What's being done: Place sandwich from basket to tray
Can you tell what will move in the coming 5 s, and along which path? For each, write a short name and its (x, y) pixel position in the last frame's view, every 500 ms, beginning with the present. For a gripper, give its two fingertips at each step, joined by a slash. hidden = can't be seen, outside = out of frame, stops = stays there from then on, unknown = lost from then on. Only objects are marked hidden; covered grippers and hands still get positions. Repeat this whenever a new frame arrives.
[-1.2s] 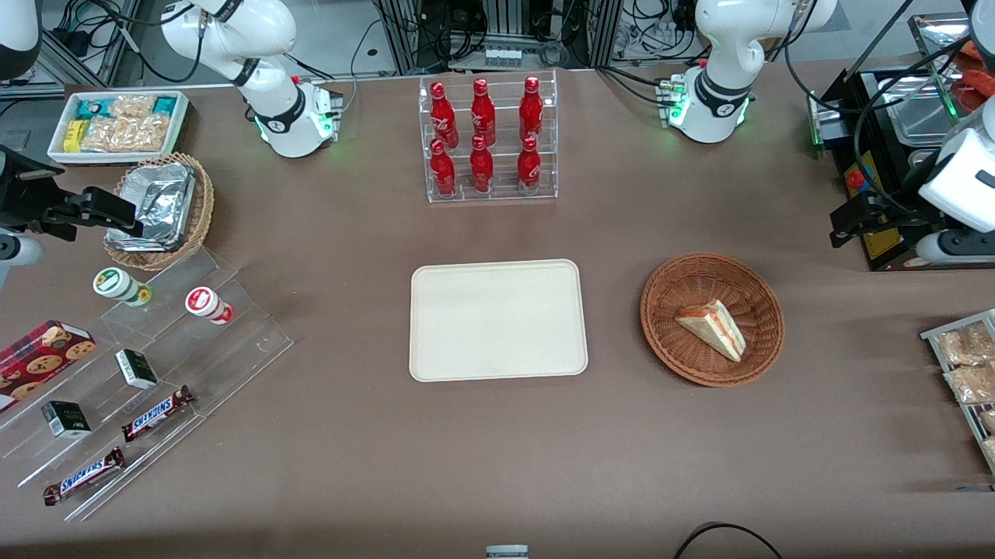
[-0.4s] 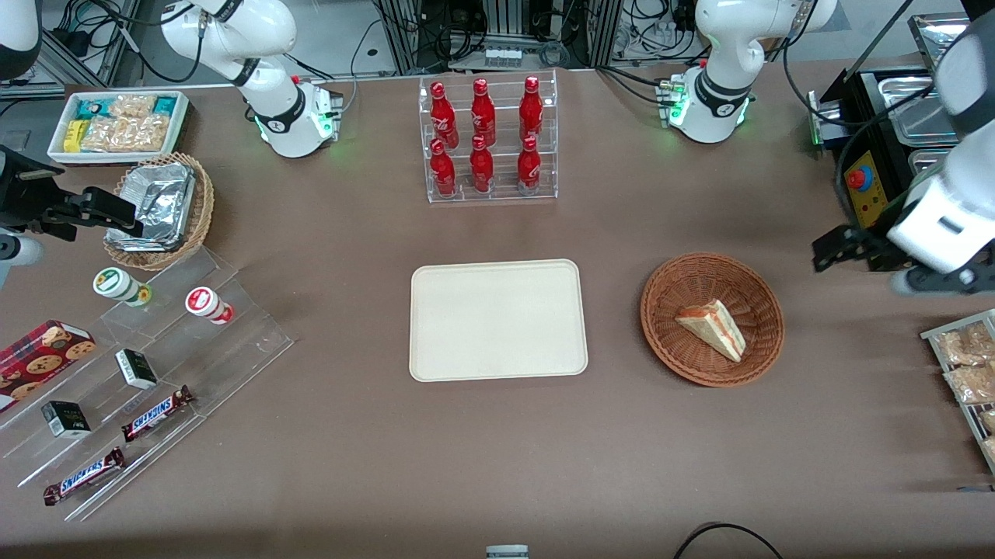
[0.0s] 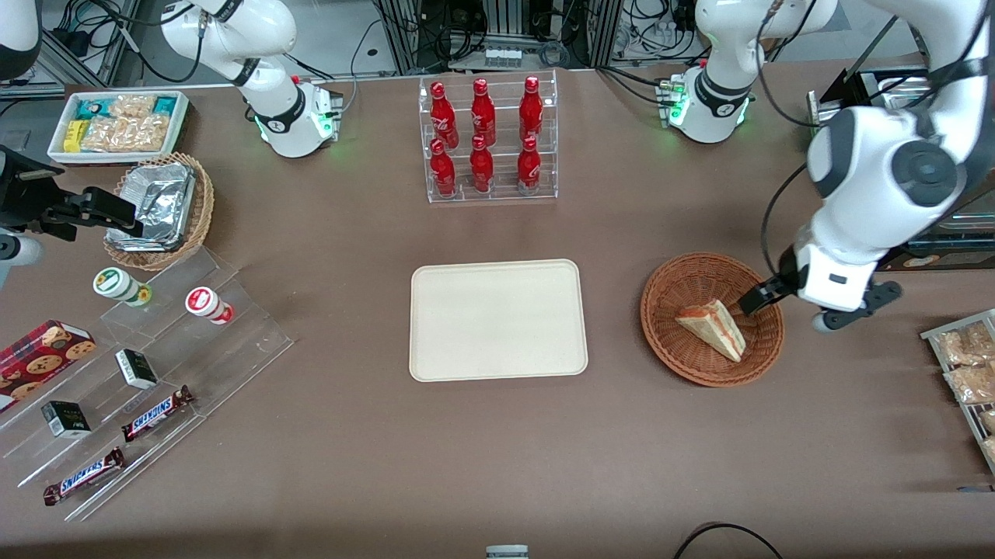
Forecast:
triangular sandwich: (714, 328) (714, 328) (714, 328) (717, 328) (713, 326) (638, 318) (587, 318) (536, 317) (501, 317) stops
gripper: (749, 310)/(791, 290) (717, 316)/(745, 288) (705, 325)/(733, 298) (708, 324)/(720, 312) (725, 311)/(731, 306) (617, 284)/(625, 282) (526, 289)/(533, 288) (493, 297)/(499, 297) (492, 300)/(503, 301) (472, 300)/(512, 300) (485, 296)/(533, 289)

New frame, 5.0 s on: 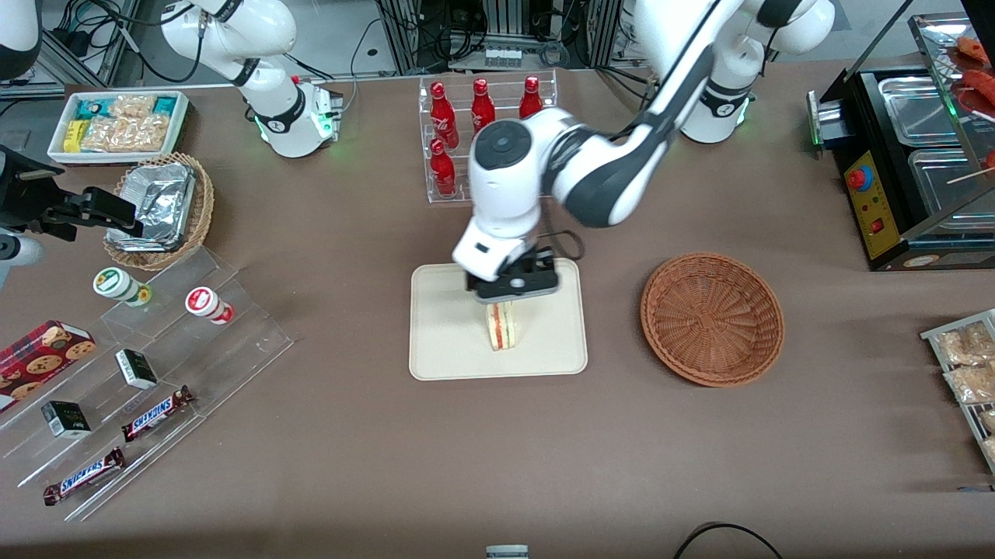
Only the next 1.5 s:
gripper: (488, 297)/(537, 288) (619, 311)/(671, 289) (747, 289)/(806, 272) (825, 236)/(890, 230)

